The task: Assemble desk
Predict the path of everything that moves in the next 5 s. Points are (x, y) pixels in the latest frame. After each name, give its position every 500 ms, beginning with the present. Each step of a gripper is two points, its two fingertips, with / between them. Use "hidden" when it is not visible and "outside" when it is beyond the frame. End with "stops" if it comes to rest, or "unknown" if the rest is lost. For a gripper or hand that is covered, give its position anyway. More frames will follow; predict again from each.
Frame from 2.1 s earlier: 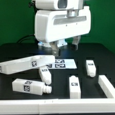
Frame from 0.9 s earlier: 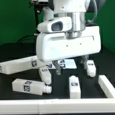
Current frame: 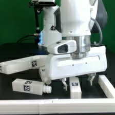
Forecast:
white desk leg: (75, 88) (75, 87) (83, 70) (79, 68) (76, 67) (73, 65) (76, 66) stops
gripper: (69, 89)/(87, 86) (67, 89)/(78, 87) (77, 72)/(84, 70) (79, 67)/(86, 66) (73, 60)/(80, 59) (69, 65)/(76, 65) (72, 66)/(80, 65) (70, 60)/(85, 59) (68, 57)/(83, 56) (51, 60)/(67, 58) (49, 61)/(65, 59)

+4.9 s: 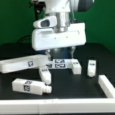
white desk leg: (45, 74) (45, 74) (45, 74) (48, 74) (50, 74) (56, 70) (63, 64) (64, 62) (62, 62) (60, 64) (61, 66)
white desk top: (23, 63) (23, 63) (23, 64) (23, 65) (24, 67) (24, 67) (24, 67) (24, 67) (24, 67) (23, 67) (22, 67)
gripper: (53, 60)/(69, 58) (39, 65)/(56, 62) (36, 71)/(52, 68) (39, 74)/(53, 72) (45, 73)/(52, 72) (54, 71)/(62, 69) (58, 63)/(66, 62) (61, 58)/(68, 57) (58, 61)/(65, 60) (57, 63)/(63, 63) (55, 64)/(66, 63)

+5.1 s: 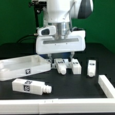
white desk leg: (31, 87) (31, 87) (31, 87) (31, 87) (31, 87) (31, 87) (31, 87) (31, 87) (27, 86) (24, 85) (17, 86)
gripper: (55, 63)/(67, 62) (49, 57)/(65, 54) (49, 59)/(66, 55) (37, 67)/(53, 61) (39, 69)/(54, 63) (27, 83)/(39, 75) (26, 87)/(37, 79) (26, 90)/(33, 85) (26, 88)/(29, 85) (24, 87)/(23, 83) (20, 86)/(14, 83)

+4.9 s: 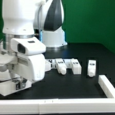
white desk leg: (17, 86) (17, 87) (21, 87) (21, 88) stops
gripper: (22, 86)/(16, 83) (22, 87)/(14, 85) (26, 87)/(18, 85) (30, 82)/(12, 76) (25, 80)/(11, 74) (14, 75)/(13, 67) (6, 70)/(15, 64) (4, 69)/(20, 64) outside/(17, 63) outside/(9, 62) outside/(7, 63)

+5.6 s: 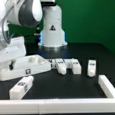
white desk top: (21, 67) (20, 63) (27, 61) (41, 61) (53, 67) (64, 77) (67, 81) (73, 87) (73, 88) stops
gripper: outside/(10, 69) (0, 72)/(4, 71) outside (16, 65)/(17, 64) (19, 68)/(21, 67) (30, 81)/(32, 81) (32, 83)/(34, 83) (37, 90)/(39, 90) (38, 92)/(39, 92) (32, 88)/(46, 88) (40, 71)/(62, 70)

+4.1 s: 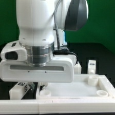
white desk leg: (92, 68) (92, 68) (92, 68) (92, 68) (92, 68) (92, 68) (92, 68) (92, 68) (92, 68) (95, 67) (100, 66)
gripper: (38, 92)/(39, 92) (33, 82)/(51, 82) (40, 71)/(62, 71) (66, 63)/(87, 63) (69, 63)/(90, 62) (80, 53)/(99, 54) (86, 55)/(104, 56) (89, 57)/(106, 58) (89, 66)/(104, 67) (92, 67)/(101, 68) (96, 66)/(102, 65)

